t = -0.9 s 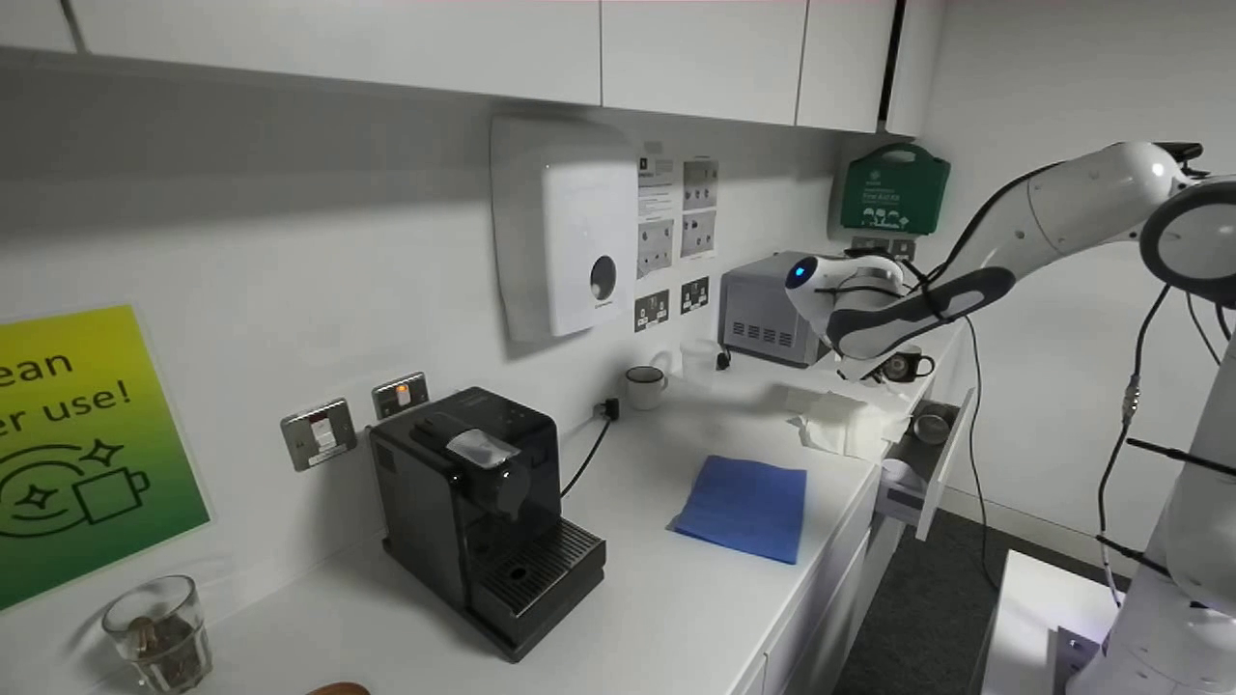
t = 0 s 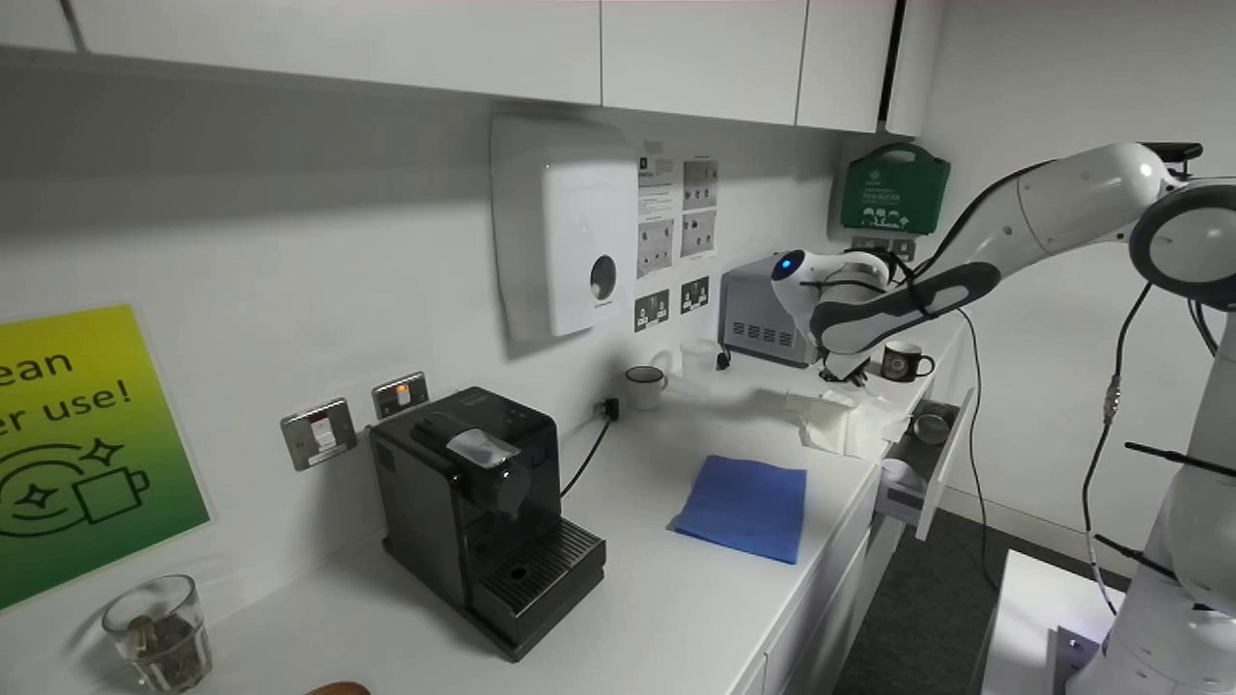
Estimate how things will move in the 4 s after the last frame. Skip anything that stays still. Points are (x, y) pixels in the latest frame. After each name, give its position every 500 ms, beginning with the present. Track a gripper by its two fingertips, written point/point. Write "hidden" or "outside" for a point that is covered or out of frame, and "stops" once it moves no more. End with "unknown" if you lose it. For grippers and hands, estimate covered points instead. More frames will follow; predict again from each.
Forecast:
gripper: (861, 382)/(861, 382) (869, 380)/(854, 393) (877, 371)/(847, 398) (871, 383)/(839, 404) (870, 386)/(839, 399) (846, 381)/(823, 400) (814, 378)/(795, 406) (810, 357)/(792, 384) unknown

